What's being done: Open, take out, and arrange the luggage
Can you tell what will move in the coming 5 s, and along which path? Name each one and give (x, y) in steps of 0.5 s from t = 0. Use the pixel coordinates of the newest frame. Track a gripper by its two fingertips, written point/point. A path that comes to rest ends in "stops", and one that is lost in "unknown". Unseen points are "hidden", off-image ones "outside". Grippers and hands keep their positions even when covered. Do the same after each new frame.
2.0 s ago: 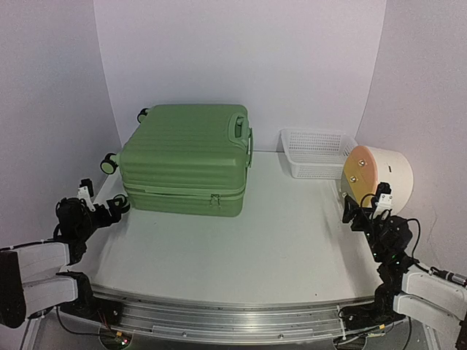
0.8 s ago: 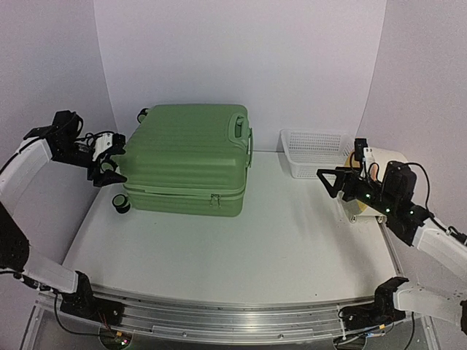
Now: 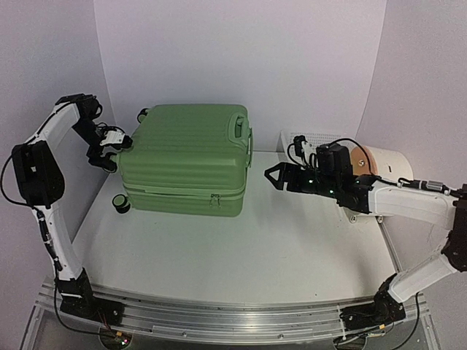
robot's left gripper: (120, 149)/(113, 170) (123, 164)/(119, 174) (123, 167)/(120, 178) (124, 168)/(120, 179) stops
robot's right gripper: (266, 173)/(284, 177) (240, 195)/(258, 196) (227, 203)/(238, 202) (221, 202)/(226, 202) (226, 201)/(229, 202) (228, 200)/(229, 200) (231, 200)/(231, 200) (248, 197)/(248, 197) (254, 195)/(254, 195) (259, 192)/(259, 192) (259, 183)/(259, 183)

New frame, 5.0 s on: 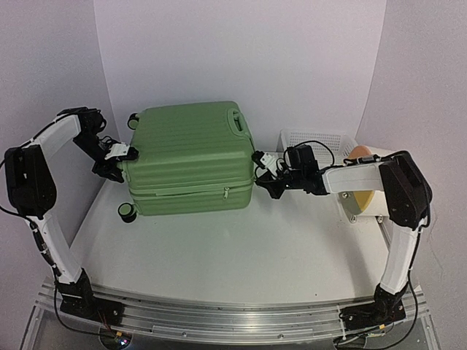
green hard-shell suitcase: (189, 159) (185, 157) (185, 158) (185, 158) (183, 159) (185, 163) (191, 169) (187, 177) (180, 178) stops
robot's left gripper: (127, 169)/(123, 180) (124, 168)/(120, 180) (123, 169)/(120, 180) (124, 135)/(120, 157) (113, 120)/(121, 125) (121, 138)/(129, 142) (138, 126)/(147, 131) (161, 99)/(173, 109) (177, 123)/(183, 139) (179, 179)/(181, 201) (179, 179)/(181, 201)
robot's right gripper: (258, 181)/(258, 181) (253, 169)/(253, 169) (246, 158)/(246, 158) (246, 161)/(246, 161) (245, 166)/(245, 166) (241, 177)/(241, 177) (238, 201)/(238, 201) (207, 224)/(207, 224) (180, 225)/(180, 225) stops

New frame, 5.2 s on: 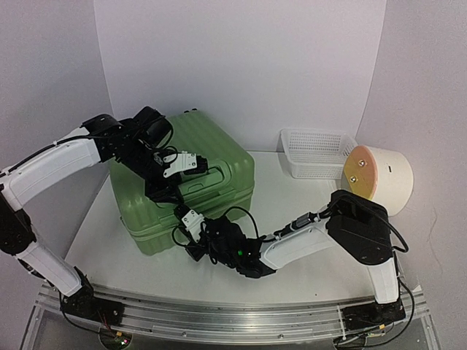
robot's left gripper: (179, 182)/(180, 202) (180, 189)/(182, 200) (180, 190)/(182, 198) (179, 190)/(181, 198) (179, 190)/(180, 198) (178, 190)/(179, 199) (171, 190)/(172, 199) (171, 162)/(173, 191) (91, 128)/(104, 142) (82, 171)/(95, 179) (108, 165)/(121, 171)
robot's right gripper: (182, 227)/(182, 227) (182, 226)/(182, 226) (199, 219)/(199, 219) (247, 198)/(247, 198) (254, 194)/(254, 194) (257, 188)/(257, 188) (242, 174)/(242, 174) (240, 173)/(240, 173) (239, 174)/(239, 174) (239, 174)/(239, 174) (244, 186)/(244, 186)

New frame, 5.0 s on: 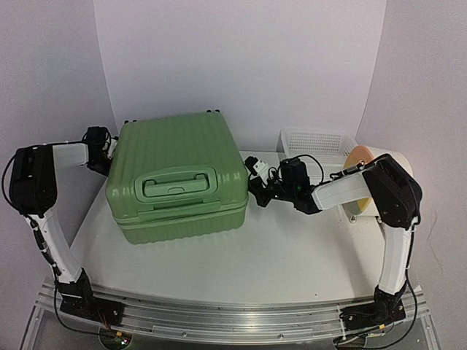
green hard-shell suitcase: (177, 176) (188, 173) (183, 173) (179, 171) stops
robot's left gripper: (105, 167)/(119, 172) (137, 145)/(149, 151) (128, 114)/(143, 124) (133, 114)/(137, 133) (122, 157)/(111, 181) (128, 175)/(118, 190) (127, 179)/(123, 183) (126, 178)/(122, 183) (127, 178)/(123, 183) (128, 178)/(124, 183) (131, 172)/(121, 189)
robot's right gripper: (243, 185)/(243, 185) (242, 205)/(242, 205) (197, 222)/(197, 222) (183, 221)/(183, 221) (182, 221)/(182, 221) (182, 221)/(182, 221) (186, 220)/(186, 220) (240, 188)/(240, 188) (258, 176)/(258, 176) (258, 169)/(258, 169) (254, 168)/(254, 168)

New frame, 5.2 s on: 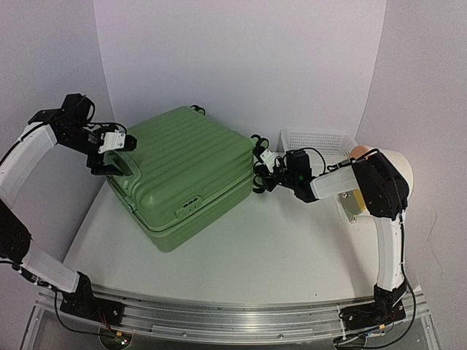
green hard-shell suitcase: (179, 171) (176, 172) (172, 172) (162, 167) (157, 166) stops
robot's left gripper: (125, 145)/(122, 173) (92, 169)/(102, 183) (94, 163)/(105, 173) (94, 135)/(105, 148) (98, 122)/(108, 139) (195, 119)/(195, 144) (224, 163)/(224, 185) (222, 172)/(221, 191) (222, 180)/(220, 191) (221, 172)/(220, 185) (221, 167)/(222, 181)
robot's right gripper: (254, 169)/(254, 169) (252, 171)/(252, 171) (244, 183)/(244, 183) (222, 201)/(222, 201) (209, 207)/(209, 207) (208, 207)/(208, 207) (208, 206)/(208, 206) (208, 206)/(208, 206) (208, 207)/(208, 207) (205, 209)/(205, 209) (204, 207)/(204, 207)

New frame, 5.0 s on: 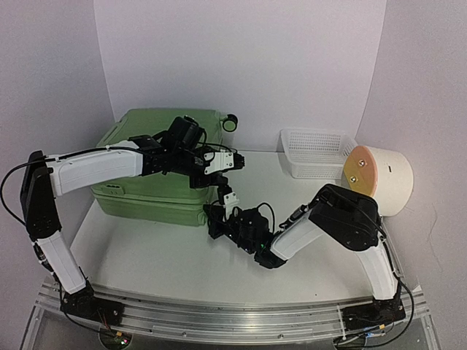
green hard-shell suitcase: (157, 166) (155, 165) (155, 167) (155, 170) (158, 173) (162, 176) (163, 177) stops
robot's left gripper: (221, 167)/(222, 181) (219, 167)/(220, 181) (210, 177)/(208, 191) (201, 190)/(195, 203) (187, 207)/(178, 220) (177, 215)/(167, 228) (169, 221)/(159, 234) (182, 194)/(162, 228) (237, 132)/(233, 163) (253, 141)/(247, 170) (252, 147)/(246, 167)
robot's right gripper: (205, 208)/(205, 208) (203, 206)/(203, 206) (196, 211)/(196, 211) (193, 215)/(193, 215) (218, 188)/(218, 188) (237, 177)/(237, 177) (241, 178)/(241, 178) (241, 175)/(241, 175) stops

